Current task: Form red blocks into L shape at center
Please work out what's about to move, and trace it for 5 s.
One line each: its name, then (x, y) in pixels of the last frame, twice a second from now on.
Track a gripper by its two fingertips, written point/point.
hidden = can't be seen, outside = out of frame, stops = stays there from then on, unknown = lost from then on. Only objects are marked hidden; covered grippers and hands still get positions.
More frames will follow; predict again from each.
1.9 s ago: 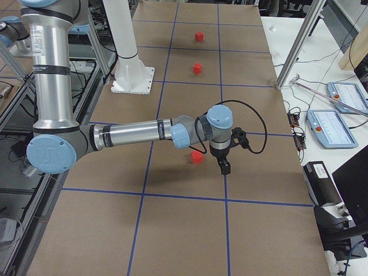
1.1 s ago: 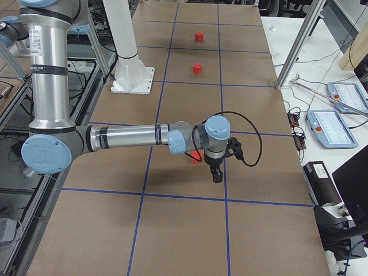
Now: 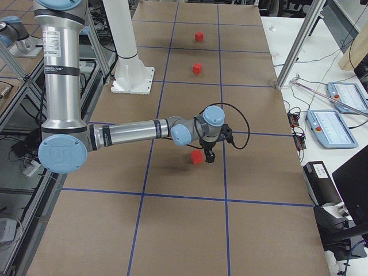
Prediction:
red cube block: (197, 157) (197, 157) (197, 157) (198, 154) (201, 147) (206, 125) (205, 104) (205, 83) (204, 79) stops
robot's right gripper: (201, 144)/(206, 159) (196, 144)/(201, 158) (195, 147)/(199, 161) (195, 151)/(198, 162) (201, 142)/(203, 150) (206, 106)/(206, 113) (204, 81)/(202, 87) (205, 76)/(203, 81) (203, 76)/(202, 82) stops

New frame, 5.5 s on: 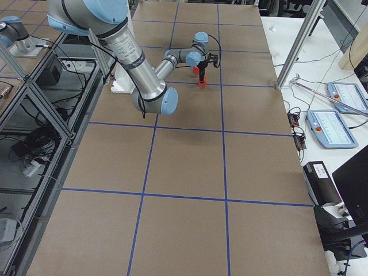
red cube block: (197, 68) (197, 68) (197, 68) (197, 68) (197, 68) (197, 68) (197, 68) (201, 66) (205, 65) (211, 72) (213, 77)
robot's left gripper: outside/(203, 3) (209, 14)/(207, 18) (202, 39)/(198, 43) (196, 54)/(191, 59) (197, 61)/(193, 67) (198, 63)/(195, 70) (198, 65)/(195, 70) (200, 65)/(198, 69) (208, 62)/(206, 66) (214, 69)/(213, 74) (213, 75)/(212, 80)
robot's right gripper: (203, 73)/(202, 82) (209, 76)/(207, 87) (214, 101)/(213, 114) (214, 117)/(214, 130) stops

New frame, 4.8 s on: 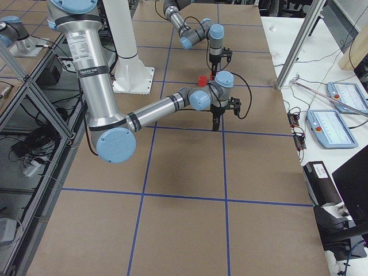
red cube block: (214, 76) (213, 78) (211, 80) (210, 81) stops
robot's left gripper: (214, 73)/(213, 78) (212, 76)/(211, 81) (211, 77)/(210, 82) (210, 77)/(209, 83) (210, 78)/(209, 83) (209, 78)/(208, 83) (209, 78)/(208, 83) (208, 78)/(207, 84) (211, 74)/(209, 82) (207, 56)/(206, 63) (208, 32)/(203, 38)

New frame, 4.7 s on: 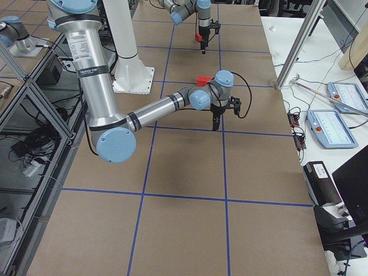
red cube block: (199, 37) (199, 37) (199, 37) (199, 37) (199, 37) (199, 37) (200, 36) (201, 36) (203, 46) (205, 56) (208, 65)
robot's left gripper: (206, 47)/(203, 54) (210, 25)/(204, 31) (210, 23)/(203, 27) (207, 26)/(200, 31) (204, 31)/(197, 35) (203, 34)/(196, 37) (202, 36)/(197, 39) (204, 35)/(200, 38) (207, 39)/(209, 43) (207, 57)/(212, 60) (204, 64)/(211, 65)

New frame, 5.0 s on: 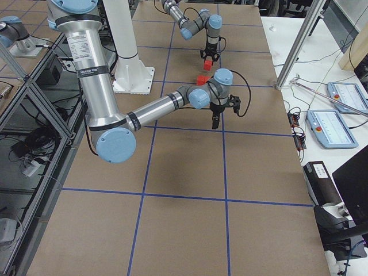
red cube block: (208, 65) (209, 68) (210, 70) (211, 72) (209, 73) stops
robot's left gripper: (204, 63)/(211, 65) (203, 68)/(210, 69) (205, 71)/(212, 71) (207, 70)/(214, 71) (205, 72)/(212, 72) stops

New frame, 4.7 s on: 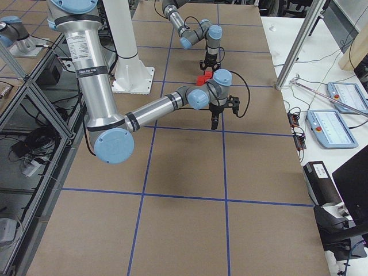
robot's left gripper: (204, 74)/(211, 75) (204, 74)/(211, 75) (204, 75)/(211, 75) (205, 75)/(212, 76) (204, 75)/(211, 76) (202, 74)/(214, 75) (202, 71)/(215, 73) (197, 60)/(209, 62) (190, 36)/(198, 41) (196, 16)/(200, 21) outside/(203, 5)
robot's right gripper: (213, 116)/(213, 129) (213, 116)/(213, 129) (213, 116)/(213, 129) (213, 116)/(213, 129) (213, 116)/(213, 129) (213, 116)/(213, 129) (213, 116)/(213, 129) (213, 116)/(213, 129) (214, 119)/(213, 132) (216, 128)/(215, 142) (211, 148)/(213, 165)

